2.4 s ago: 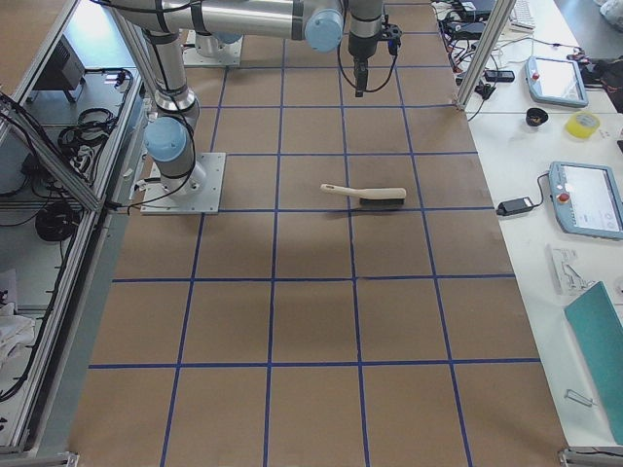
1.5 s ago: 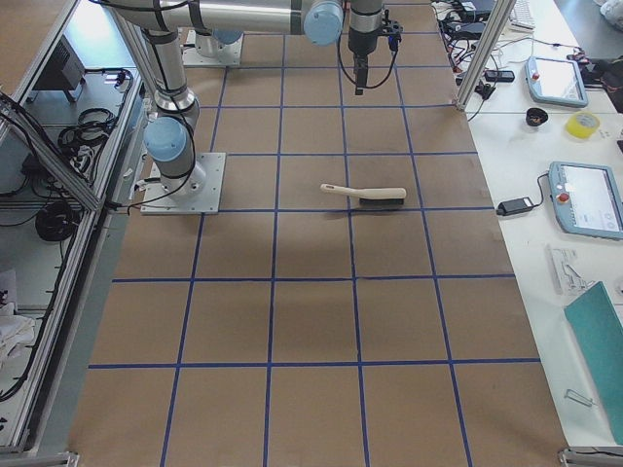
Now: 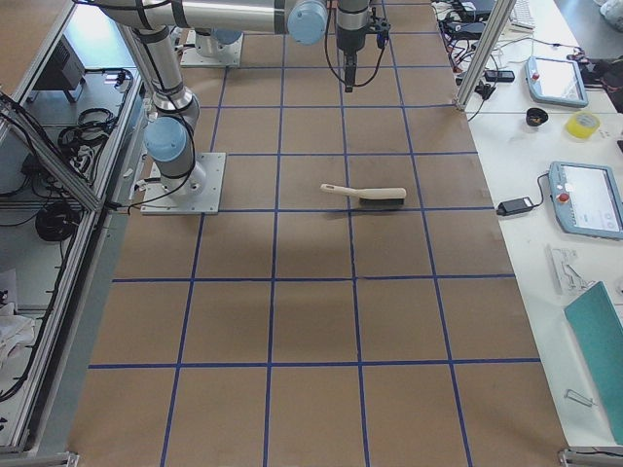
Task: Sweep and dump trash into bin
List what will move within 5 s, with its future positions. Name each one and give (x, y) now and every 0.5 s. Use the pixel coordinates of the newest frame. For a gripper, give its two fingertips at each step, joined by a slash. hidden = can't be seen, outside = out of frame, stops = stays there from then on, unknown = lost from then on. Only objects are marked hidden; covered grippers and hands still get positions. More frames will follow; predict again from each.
beige dustpan: hidden hidden hidden hidden hidden hidden (358, 26) (364, 37) (370, 46) stops
robot's left gripper: outside outside outside outside outside outside outside (364, 12)/(371, 14) (366, 17)/(373, 18) (367, 19)/(374, 20) (365, 22)/(372, 23)

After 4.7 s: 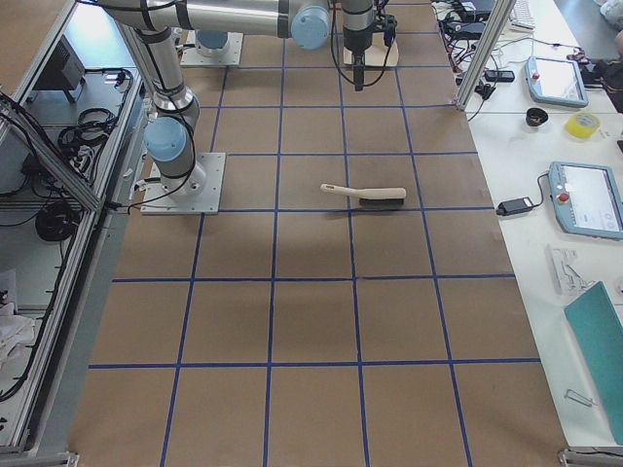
robot's left gripper: (366, 20)/(373, 21) (364, 22)/(371, 23) (363, 22)/(370, 23) (363, 23)/(370, 24) (361, 22)/(372, 23) (362, 16)/(376, 17) (367, 5)/(386, 3) outside outside outside outside/(363, 4)
robot's right gripper: (360, 71)/(359, 92) (359, 73)/(359, 93) (357, 74)/(357, 94) (352, 76)/(353, 96) stops

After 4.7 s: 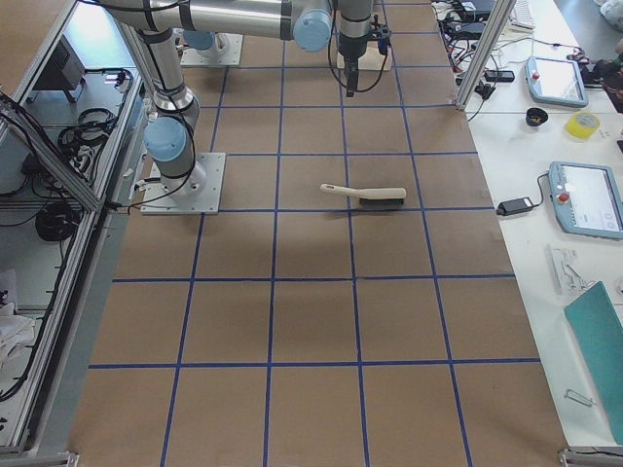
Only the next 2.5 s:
robot's left gripper: outside outside/(354, 6) outside/(336, 6) outside/(328, 10) stops

